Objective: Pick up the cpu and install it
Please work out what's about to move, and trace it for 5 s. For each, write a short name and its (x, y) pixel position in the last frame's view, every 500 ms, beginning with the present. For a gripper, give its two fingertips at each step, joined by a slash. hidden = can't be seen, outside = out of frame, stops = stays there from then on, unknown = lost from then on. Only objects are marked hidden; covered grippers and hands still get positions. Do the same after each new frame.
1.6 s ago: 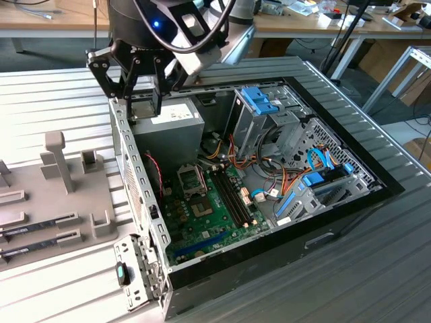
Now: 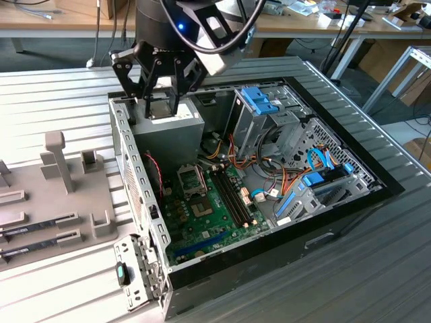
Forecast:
square silver CPU chip: (160, 109) (165, 111) (172, 113) (178, 114) (183, 115) (188, 116) (194, 118) (200, 119) (205, 121) (208, 125) (210, 130)
gripper: (172, 112)/(148, 115) (176, 114)/(153, 117) (183, 115)/(160, 118) (189, 116)/(166, 119) (194, 117)/(171, 120) (198, 118)/(176, 121) (203, 119)/(181, 122) (210, 121)/(188, 124) (215, 123)/(194, 126) (218, 126)/(197, 129) (220, 129)/(198, 133)

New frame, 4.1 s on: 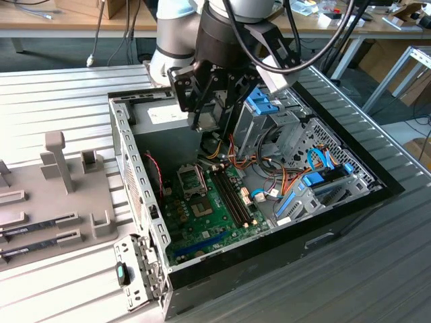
square silver CPU chip: (206, 122) (208, 126) (210, 131) (213, 135) (215, 139) (215, 142) (216, 145) (216, 147) (217, 150) (217, 152) (218, 154)
gripper: (216, 123)/(194, 127) (218, 127)/(197, 130) (220, 130)/(199, 134) (223, 136)/(201, 139) (224, 139)/(203, 143) (225, 142)/(203, 146) (225, 144)/(204, 148) (225, 147)/(204, 151) (226, 149)/(205, 153) (226, 152)/(205, 156) (226, 154)/(205, 158)

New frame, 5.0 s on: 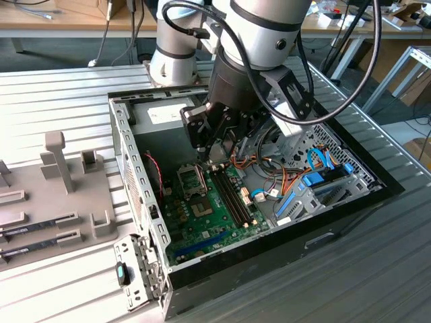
square silver CPU chip: (218, 154) (217, 156) (217, 158) (218, 160) (219, 162) (220, 163) (221, 163) (222, 164) (223, 166) stops
gripper: (226, 154)/(205, 158) (226, 156)/(205, 160) (226, 158)/(205, 162) (226, 160)/(205, 165) (227, 161)/(207, 166) (228, 162)/(209, 167) (230, 163)/(210, 167) (231, 164)/(211, 168) (231, 165)/(212, 169) stops

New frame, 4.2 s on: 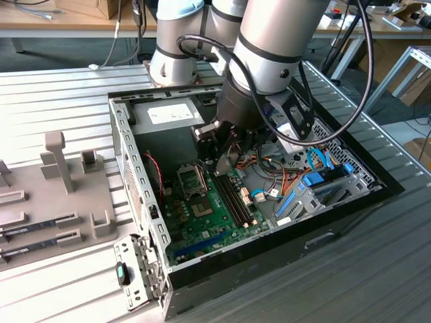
square silver CPU chip: (224, 166) (224, 167) (225, 168) (225, 169) (225, 170) (226, 172) (226, 173) stops
gripper: (231, 165)/(212, 170) (232, 166)/(213, 171) (233, 167)/(214, 172) (233, 169)/(214, 173) (234, 170)/(215, 174) (234, 171)/(215, 175) stops

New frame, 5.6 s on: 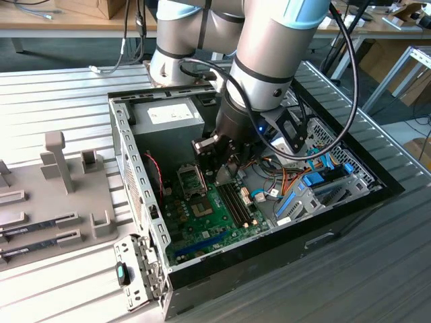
square silver CPU chip: (224, 176) (222, 179) (219, 181) (218, 183) (216, 186) (215, 189) (213, 192) (211, 194) (210, 197) (208, 199) (207, 201)
gripper: (231, 176)/(213, 180) (228, 177)/(209, 182) (227, 180)/(208, 185) (225, 184)/(207, 188) (225, 187)/(206, 192) (223, 190)/(204, 194) (222, 193)/(204, 197) (221, 195)/(203, 199) (219, 197)/(201, 202) (217, 199)/(200, 204) (215, 201)/(198, 206)

